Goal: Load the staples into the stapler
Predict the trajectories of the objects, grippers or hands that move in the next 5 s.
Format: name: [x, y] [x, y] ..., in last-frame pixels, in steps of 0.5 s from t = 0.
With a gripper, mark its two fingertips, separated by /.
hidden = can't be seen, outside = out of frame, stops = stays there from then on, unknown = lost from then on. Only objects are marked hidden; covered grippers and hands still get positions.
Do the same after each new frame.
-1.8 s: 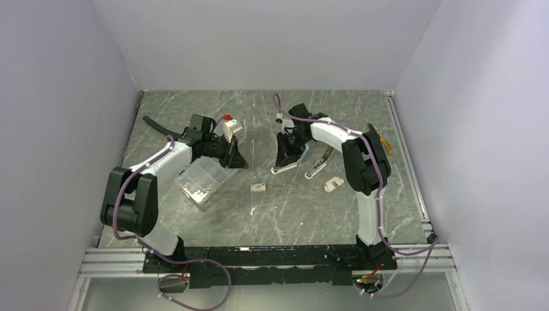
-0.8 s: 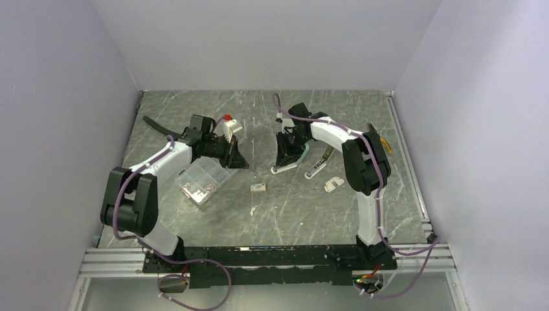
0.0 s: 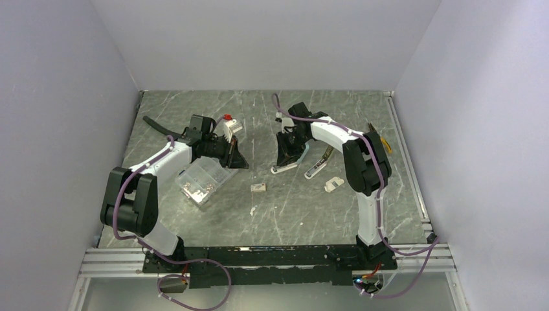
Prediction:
small silver staple strip: [250, 168] [249, 168] [248, 169] [259, 158] [265, 155] [271, 153] [283, 166] [295, 178] [308, 191] [311, 194] [311, 194]
robot's left gripper: [248, 166]/[249, 166] [248, 166]/[248, 167] [246, 167]/[246, 167] [258, 156]/[258, 157] [263, 146]/[263, 146] [269, 151]/[269, 152] [264, 156]/[265, 156] [250, 163]/[252, 164] stops
robot's right gripper: [278, 164]/[280, 164] [277, 158]/[280, 157] [284, 161]/[287, 157] [275, 158]/[278, 153] [273, 156]/[276, 153] [270, 152]/[273, 149] [281, 164]/[285, 160] [311, 182]/[315, 176] [328, 184]/[333, 179] [332, 186]/[337, 182] [320, 183]/[325, 178]

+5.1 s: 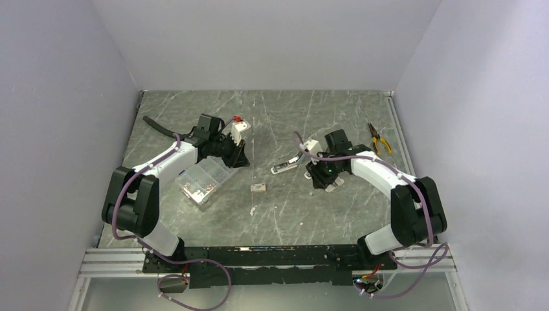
small silver staple strip: [311, 194] [311, 194] [311, 194] [311, 194] [311, 194] [304, 189] [286, 174] [278, 178] [278, 178] hidden hidden
robot's left gripper: [248, 162]/[250, 164] [249, 162]/[250, 164] [249, 162]/[250, 163] [249, 162]/[250, 163] [249, 162]/[250, 163] [249, 162]/[250, 163] [266, 165]/[265, 170] [276, 175]/[273, 180] [279, 180]/[277, 184] [281, 176]/[279, 180] [279, 175]/[277, 179]
robot's right gripper: [315, 186]/[319, 181] [309, 194]/[313, 189] [312, 192]/[314, 190] [311, 192]/[313, 191] [310, 192]/[311, 191] [310, 192]/[310, 192] [288, 172]/[288, 172] [278, 176]/[278, 176] stops

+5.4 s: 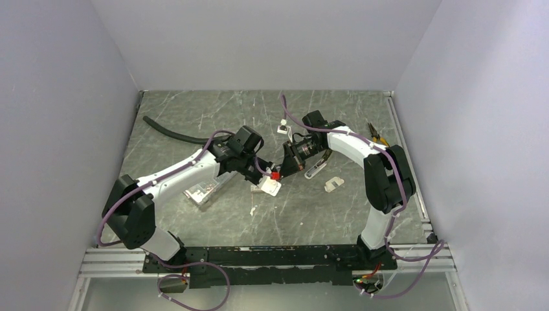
small silver staple strip: hidden hidden hidden hidden [277, 180] [277, 180] [277, 180] [276, 185] [274, 195] [273, 200] [273, 200]
robot's left gripper: [275, 177]/[273, 181] [276, 176]/[274, 180] [278, 177]/[275, 181] [276, 179]/[274, 183] [277, 179]/[274, 183] [277, 181]/[275, 183] [277, 182]/[276, 183] [276, 186]/[276, 186] [265, 188]/[265, 189] [233, 159]/[237, 180] [219, 154]/[226, 173]
robot's right gripper: [278, 178]/[278, 178] [278, 179]/[278, 179] [277, 180]/[277, 180] [277, 180]/[277, 180] [277, 181]/[277, 181] [278, 181]/[278, 181] [278, 181]/[278, 181] [279, 183]/[280, 182] [289, 186]/[291, 182] [275, 198]/[277, 184] [274, 200]/[273, 185]

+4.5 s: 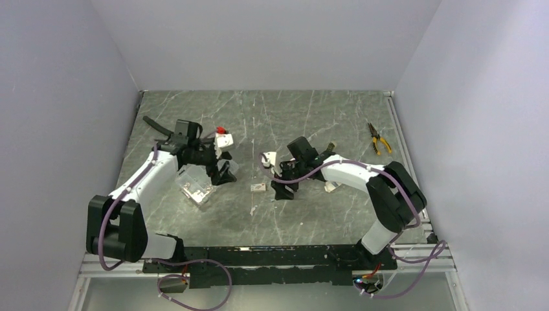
small silver staple strip: [273, 200] [273, 200] [273, 200] [273, 200] [273, 200] [273, 200] [272, 200] [271, 198] [271, 186] [268, 184] [268, 181]
robot's left gripper: [232, 159]/[236, 179] [219, 154]/[226, 173] [216, 149]/[224, 167] [215, 145]/[224, 163] [212, 143]/[221, 160] [212, 142]/[221, 159] [211, 140]/[221, 158] [216, 142]/[223, 161] [242, 150]/[240, 175] [266, 163]/[258, 184] [269, 173]/[264, 182]
robot's right gripper: [276, 198]/[277, 184] [274, 201]/[272, 186] [273, 201]/[271, 192] [272, 202]/[271, 197] [273, 203]/[272, 197] [273, 203]/[272, 198] [273, 201]/[272, 198] [272, 201]/[272, 198] [270, 184]/[270, 182] [268, 180]/[268, 179] [268, 178]/[268, 177]

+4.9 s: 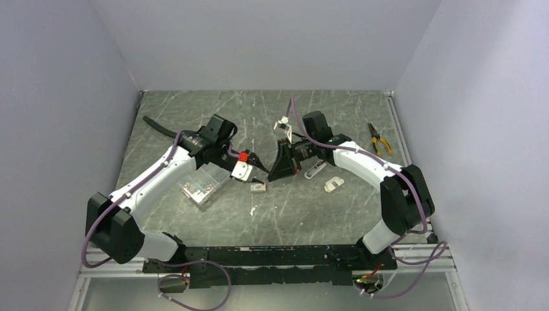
small silver staple strip: [268, 181] [268, 180] [268, 180] [268, 180] [269, 180] [271, 180] [274, 180] [268, 172] [255, 155] [247, 144] [244, 139]
robot's left gripper: [269, 173]/[264, 183] [268, 173]/[265, 180] [268, 174]/[266, 179] [268, 175]/[267, 178] [268, 177]/[268, 178] [268, 181]/[268, 181] [270, 181]/[270, 181] [272, 176]/[272, 176] [257, 151]/[257, 151] [244, 143]/[244, 143] [242, 139]/[242, 139]
robot's right gripper: [268, 179]/[268, 178] [268, 177]/[268, 176] [268, 177]/[268, 176] [269, 177]/[268, 176] [269, 177]/[269, 177] [273, 175]/[273, 173] [284, 167]/[284, 166] [300, 154]/[300, 152] [306, 149]/[307, 147] stops

